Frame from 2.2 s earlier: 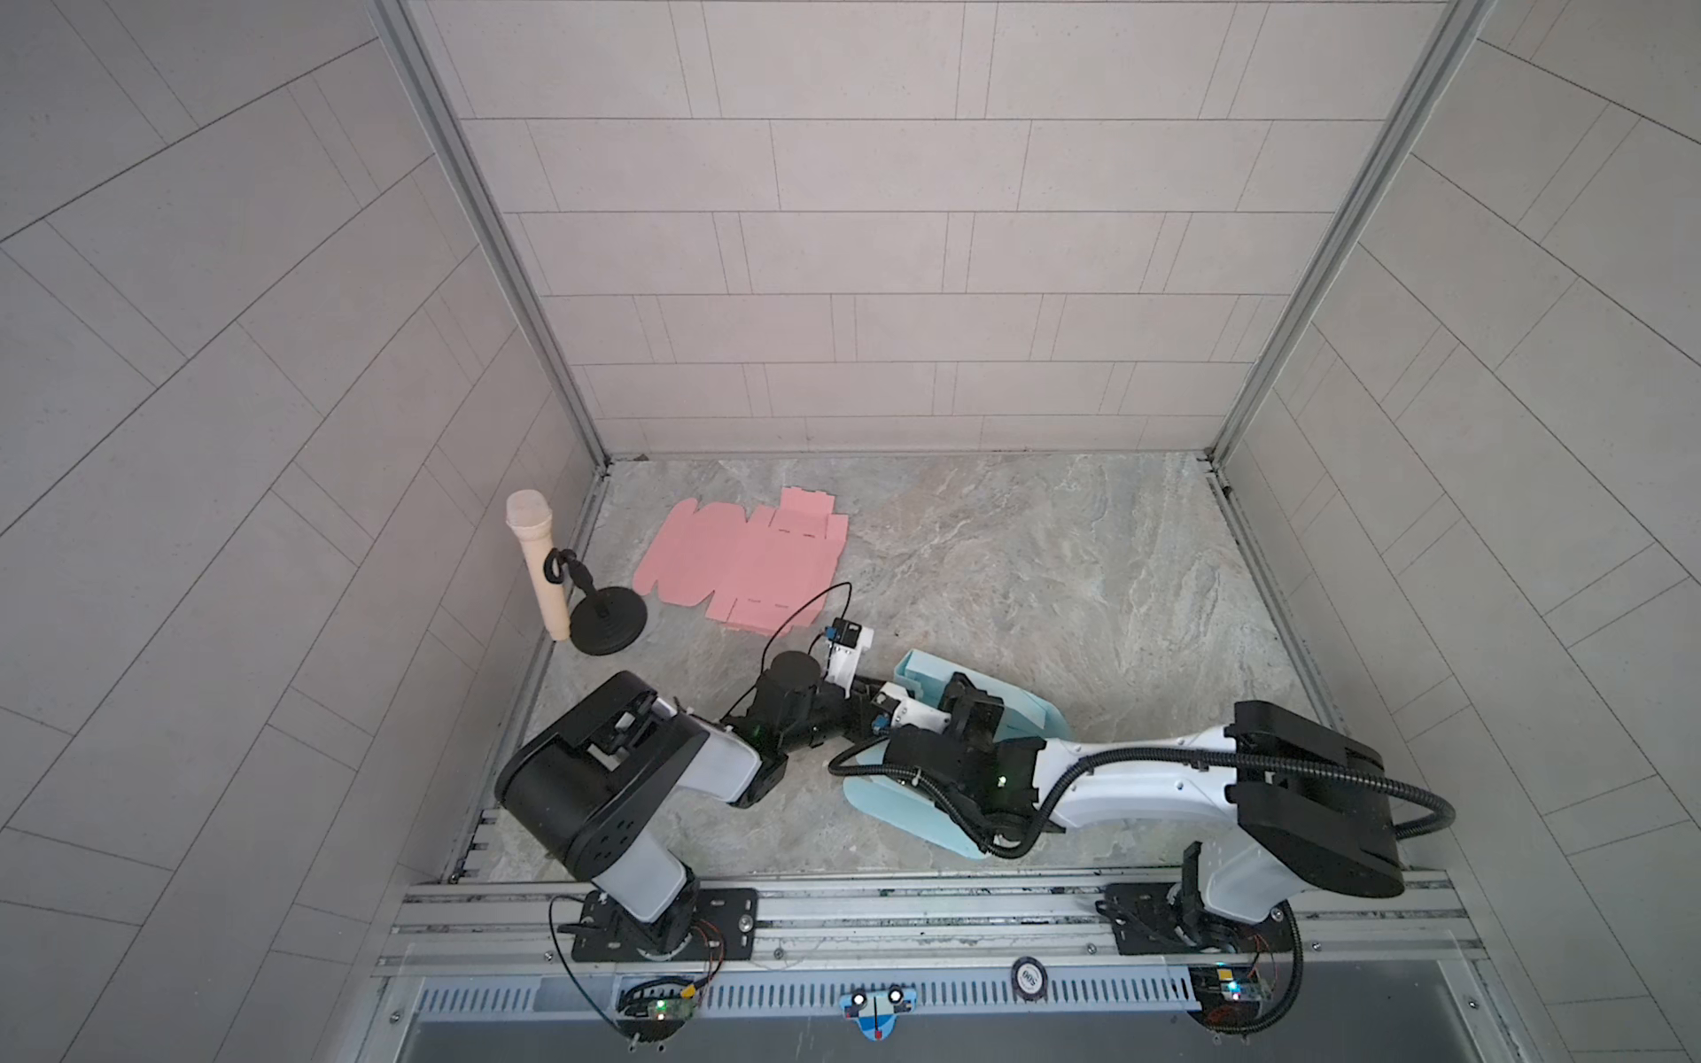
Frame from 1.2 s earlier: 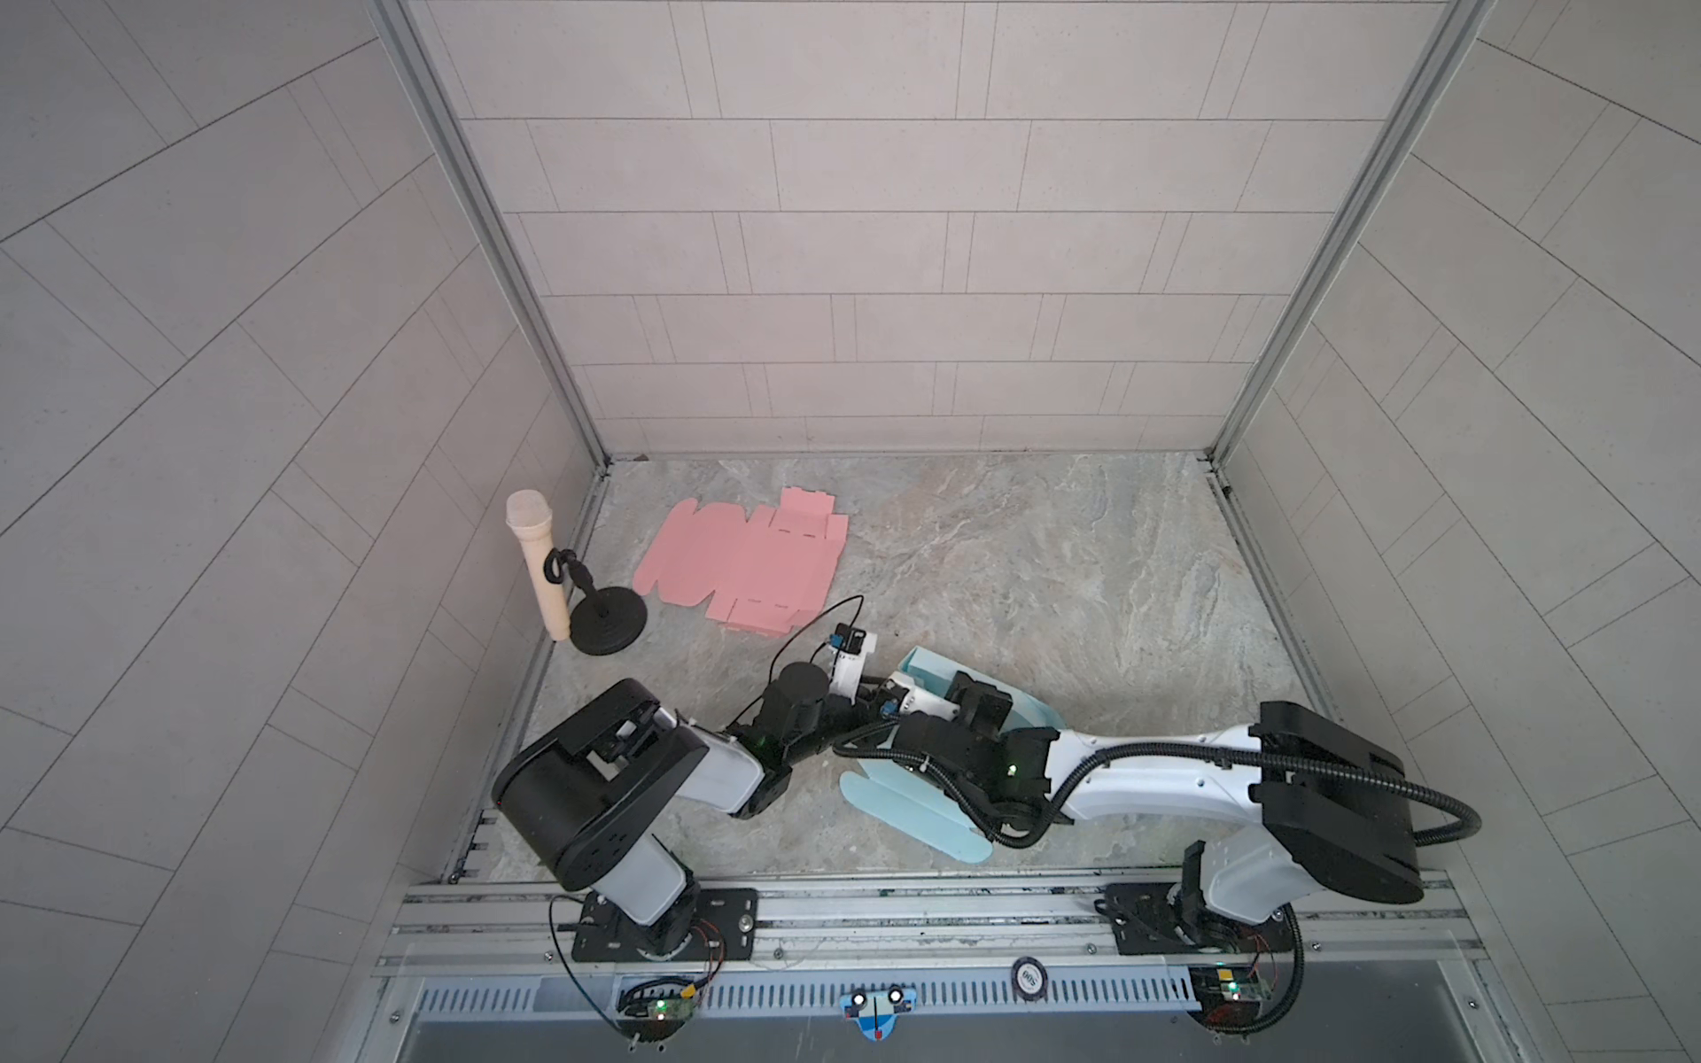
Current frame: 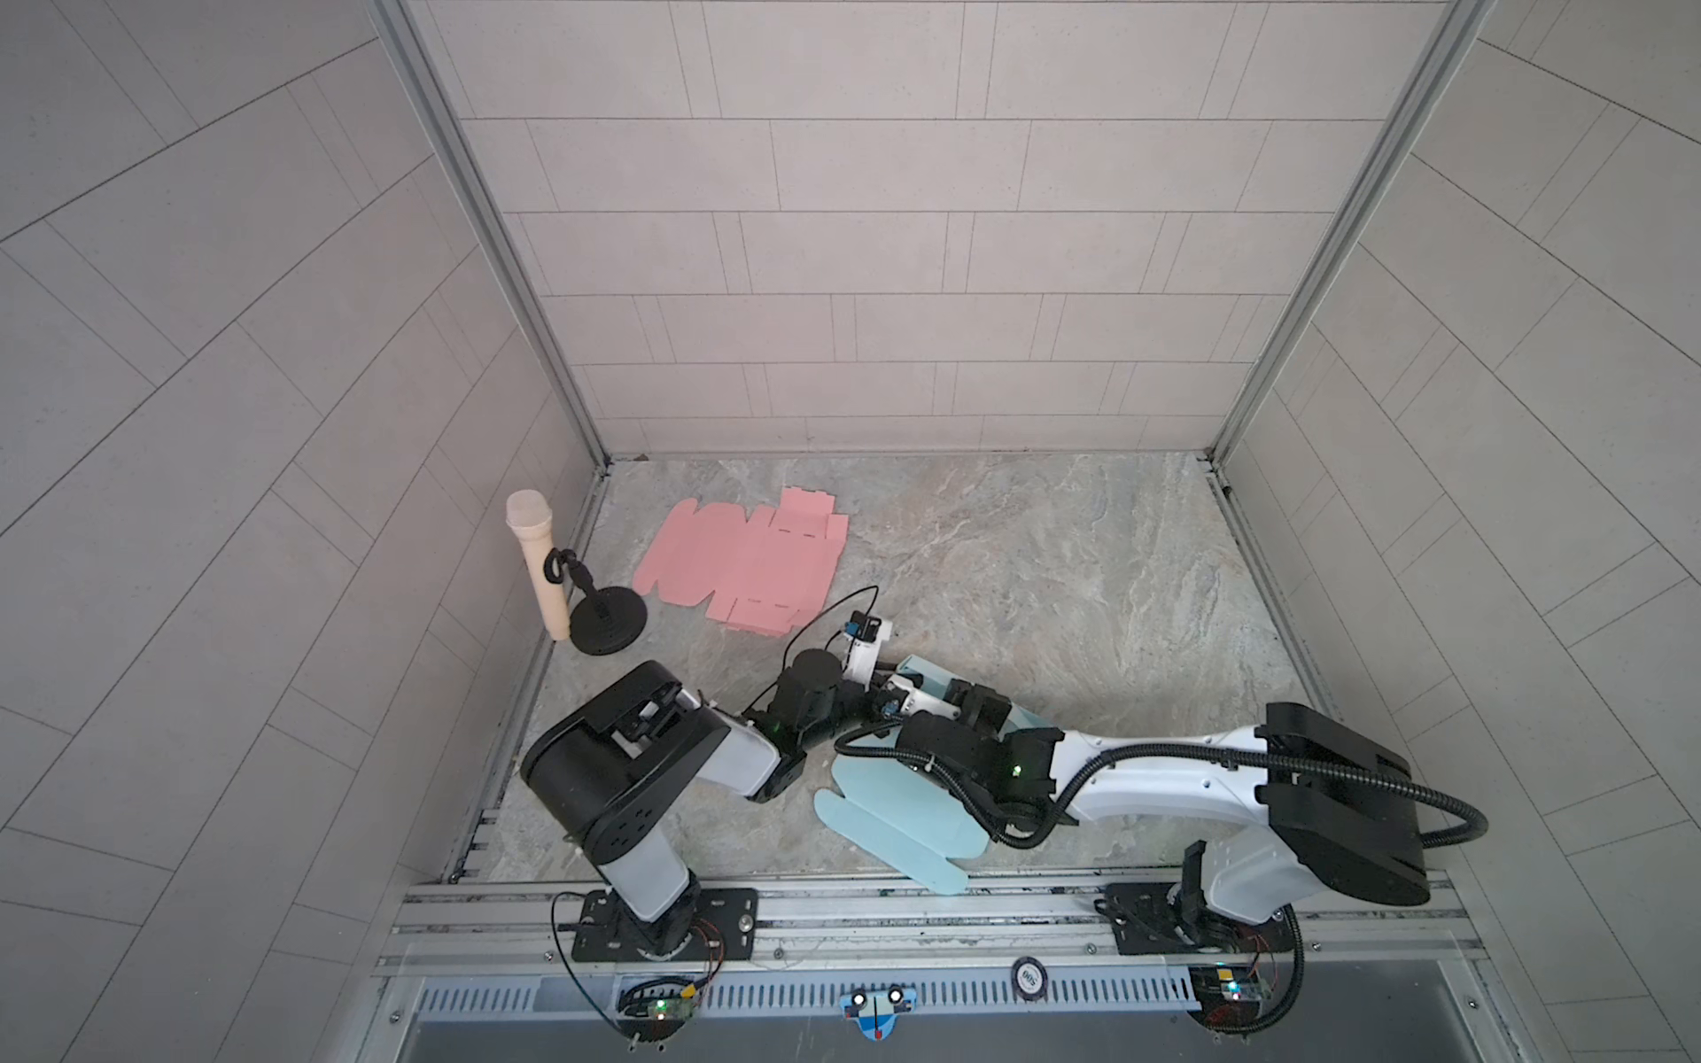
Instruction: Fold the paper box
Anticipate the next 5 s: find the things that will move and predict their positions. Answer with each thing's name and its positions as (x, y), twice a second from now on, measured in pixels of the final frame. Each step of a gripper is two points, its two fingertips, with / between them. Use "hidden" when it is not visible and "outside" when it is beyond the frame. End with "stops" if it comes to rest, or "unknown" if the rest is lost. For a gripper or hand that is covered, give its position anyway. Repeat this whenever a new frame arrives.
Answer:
right gripper: (957, 691)/(975, 704) (954, 699)/(973, 712) (971, 690)/(990, 717) (951, 674)/(968, 715) (926, 679)/(945, 716) (920, 683)/(940, 720) (914, 687)/(935, 725) (909, 691)/(930, 728) (914, 691)/(936, 728) stops

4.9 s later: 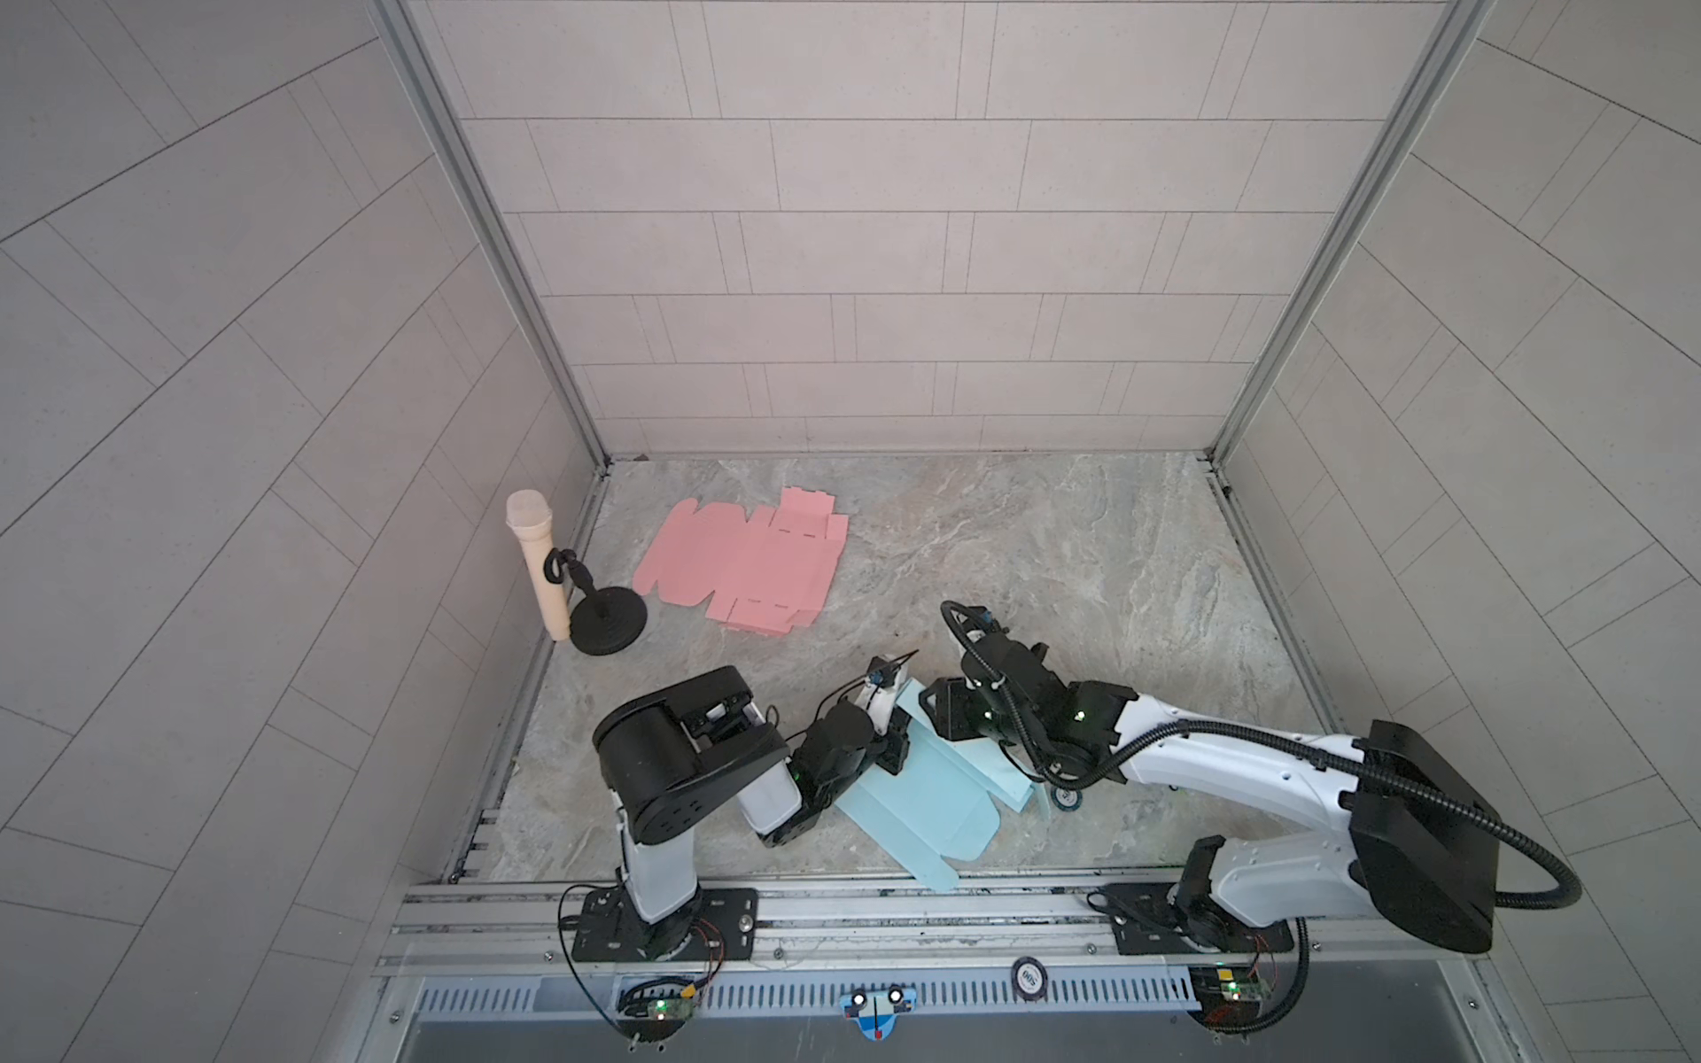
light blue paper box: (933, 781) (933, 781) (941, 781) (933, 741) (912, 736) (909, 731) (894, 706) (894, 699) (896, 703) (884, 694) (877, 705)
left gripper: (906, 715)/(906, 728) (906, 710)/(906, 723) (909, 712)/(909, 725) (885, 688)/(888, 699) (856, 691)/(861, 699) (848, 683)/(856, 691) (825, 653)/(824, 666) (829, 634)/(820, 650) stops
right gripper: (920, 696)/(941, 736) (928, 696)/(946, 736) (938, 691)/(957, 733) (989, 659)/(1005, 728) (994, 670)/(997, 733) (967, 675)/(973, 731) (996, 656)/(971, 687) (1001, 644)/(964, 667) (989, 633)/(958, 654) (1006, 636)/(976, 658) (1017, 633)/(990, 654)

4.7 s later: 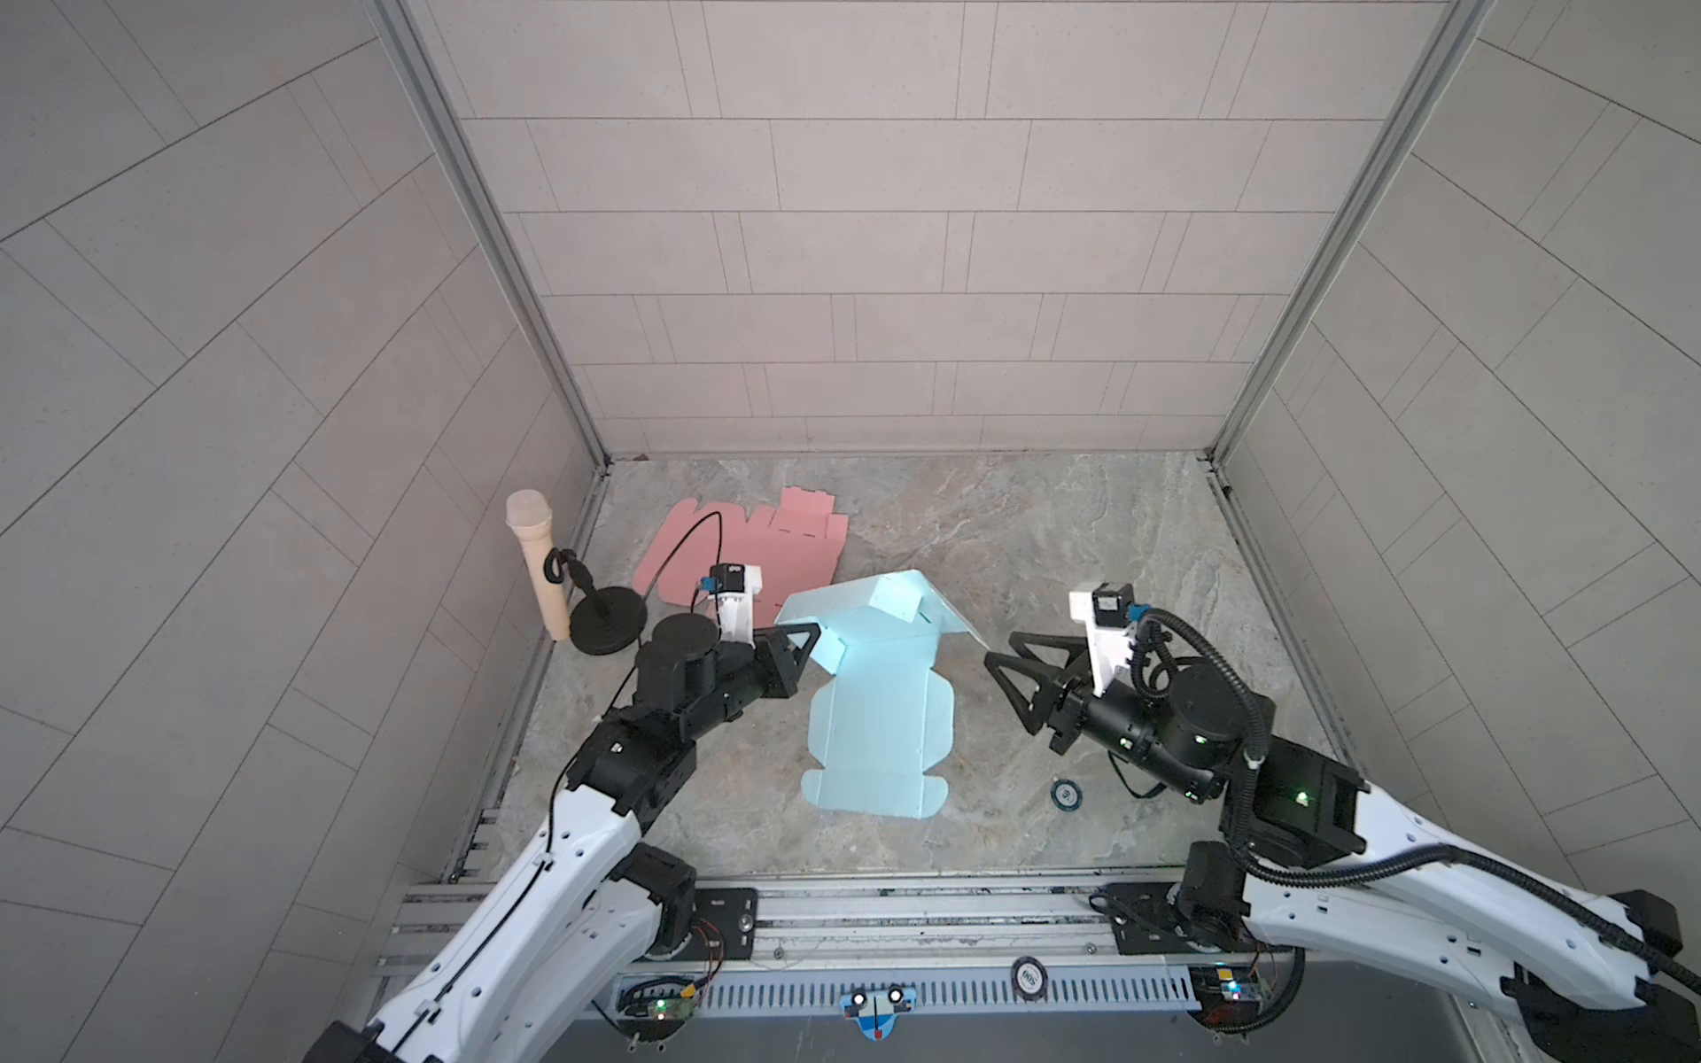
light blue paper box: (880, 691) (874, 715) stops
left gripper: (821, 627)/(811, 643) (829, 638)/(819, 651) (832, 640)/(821, 654) (829, 649)/(818, 661) (820, 656)/(811, 668) (814, 661)/(807, 672) stops
right gripper: (1013, 638)/(983, 659) (1021, 630)/(994, 651) (965, 648)/(946, 672) (925, 658)/(912, 678) (901, 665)/(891, 687) (892, 659)/(880, 683) (885, 640)/(866, 664) (888, 627)/(869, 654) (890, 619)/(872, 646) stops

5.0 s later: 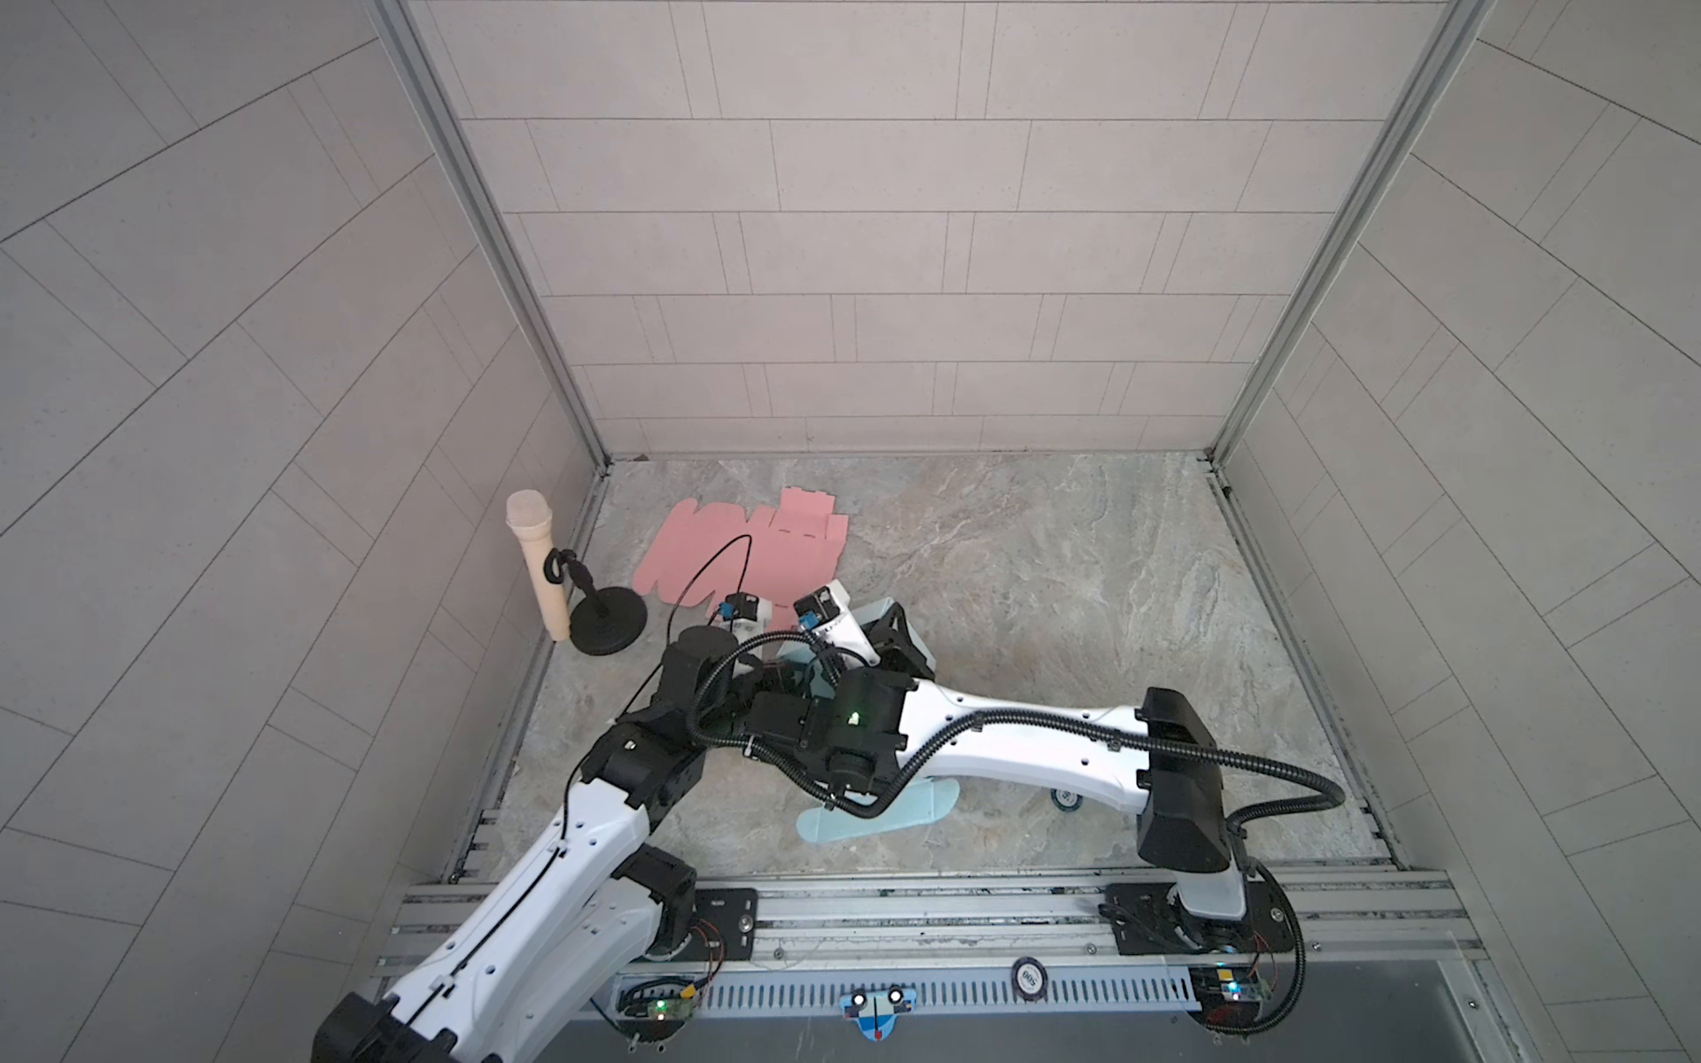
right gripper: (898, 609)/(877, 635) (898, 614)/(880, 640) (930, 644)/(912, 675) (962, 675)/(944, 710) (946, 666)/(927, 696) (929, 657)/(911, 683) (921, 644)/(902, 669) (926, 628)/(907, 655) (930, 621)/(911, 647) (938, 618)/(918, 644) (945, 614)/(924, 641)

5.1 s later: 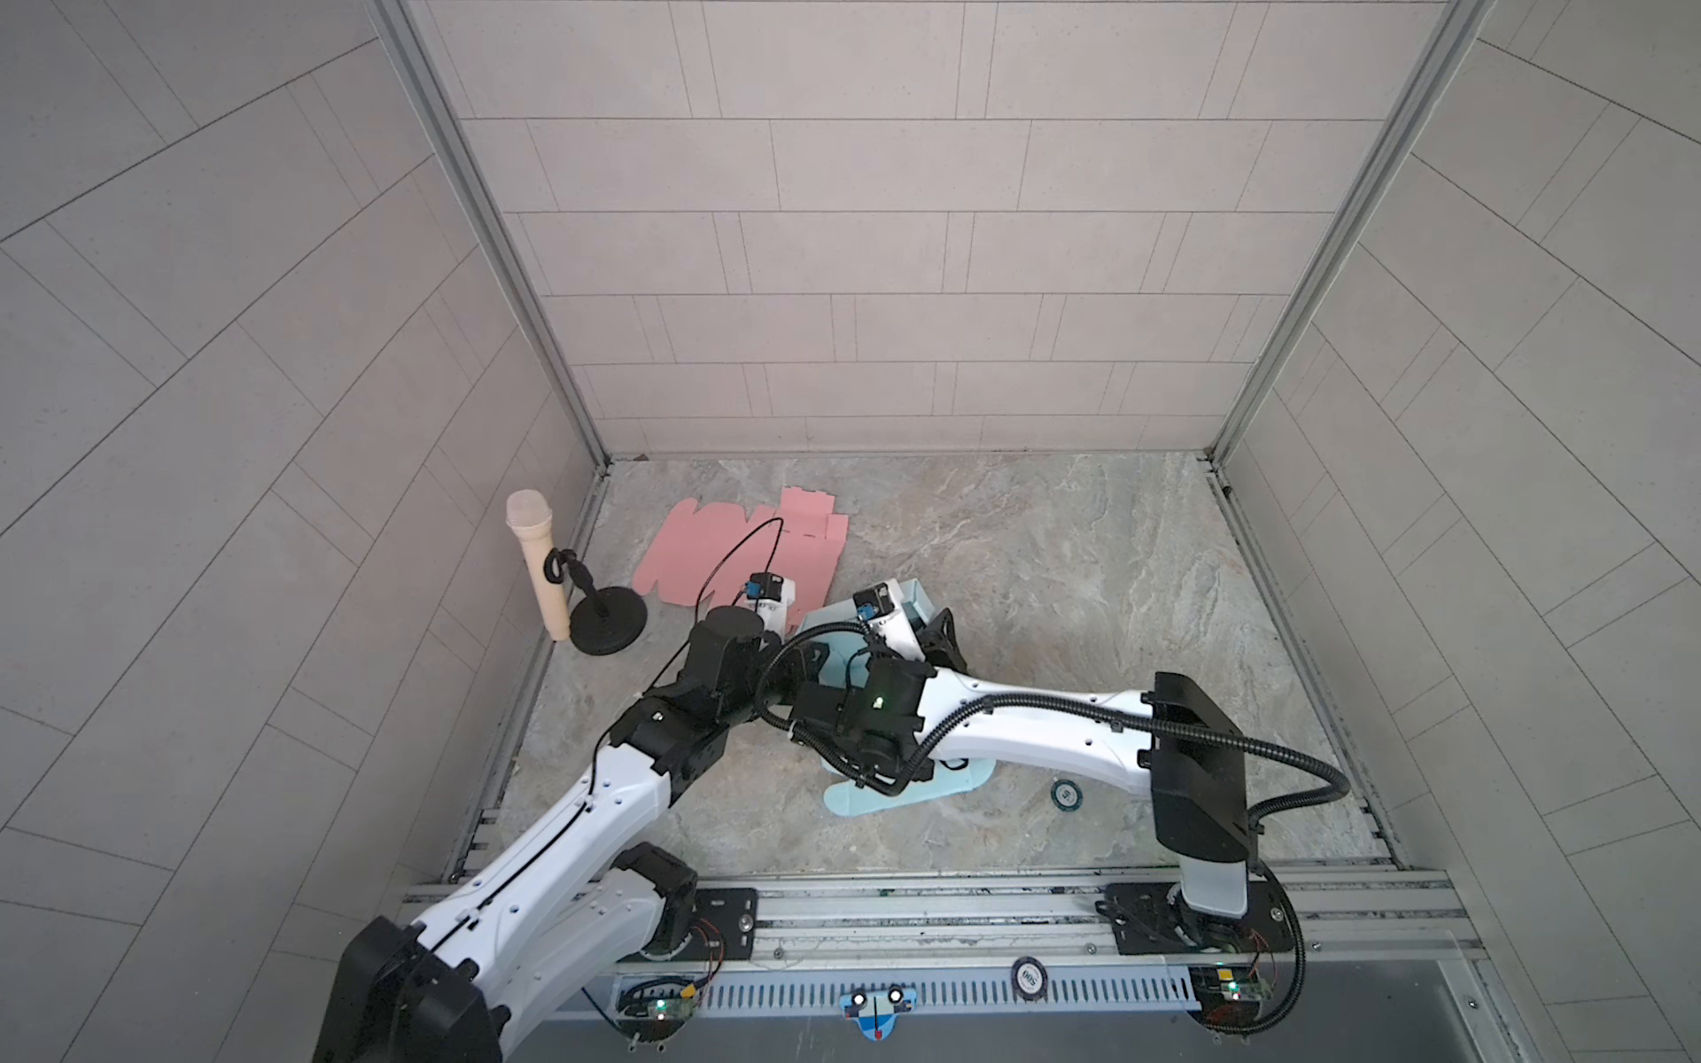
light blue paper box: (885, 699) (885, 702) (882, 710) (878, 719) (872, 748) (863, 787) (871, 762) (885, 733) stops
left gripper: (829, 648)/(821, 662) (829, 651)/(821, 664) (829, 652)/(822, 667) (829, 653)/(824, 669) (835, 676)/(828, 689) (848, 715)/(840, 723) (866, 710)/(857, 718) (872, 706)/(861, 714) (863, 687)/(854, 721) (862, 702)/(857, 751) (873, 721)/(871, 763)
right gripper: (946, 614)/(925, 640) (941, 619)/(922, 646) (947, 625)/(938, 662) (954, 630)/(953, 679) (976, 628)/(980, 677) (1000, 622)/(1007, 664) (1017, 619)/(1024, 658) (1017, 623)/(1025, 660) (968, 634)/(991, 673) (935, 678)/(968, 718) (924, 727)/(961, 768)

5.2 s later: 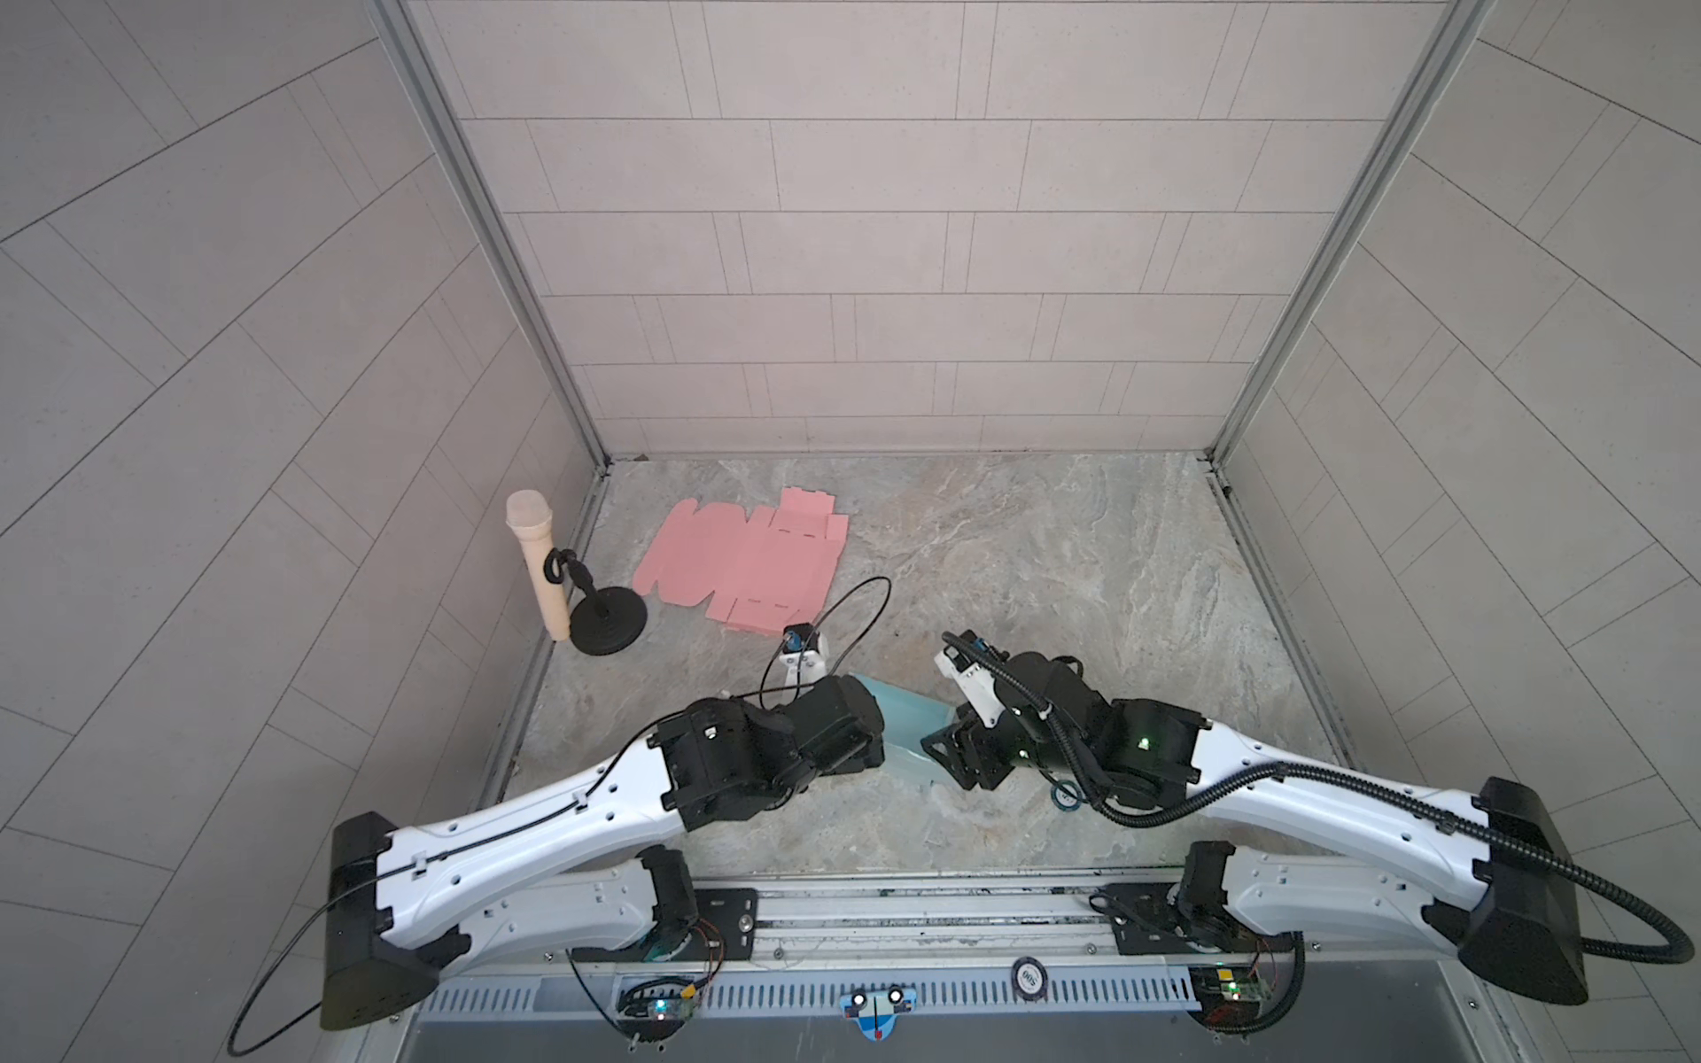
light blue paper box: (896, 728) (907, 731) (919, 740) (926, 749) (927, 749) (928, 749) (925, 760) (920, 712) (921, 731) (913, 734) (904, 728)
left gripper: (880, 723)/(877, 760) (886, 720)/(879, 757) (890, 710)/(881, 746) (894, 691)/(884, 730) (902, 671)/(887, 722) (890, 704)/(880, 752) (898, 704)/(888, 747) (917, 656)/(885, 704) (915, 664)/(877, 704) stops
right gripper: (922, 741)/(960, 784) (907, 748)/(950, 792) (925, 732)/(967, 780) (967, 698)/(1005, 751) (972, 690)/(1011, 743) (975, 686)/(1013, 741) (981, 686)/(1018, 744) (965, 691)/(1005, 741) (957, 674)/(1005, 721) (956, 662)/(1003, 704) (954, 662)/(999, 699)

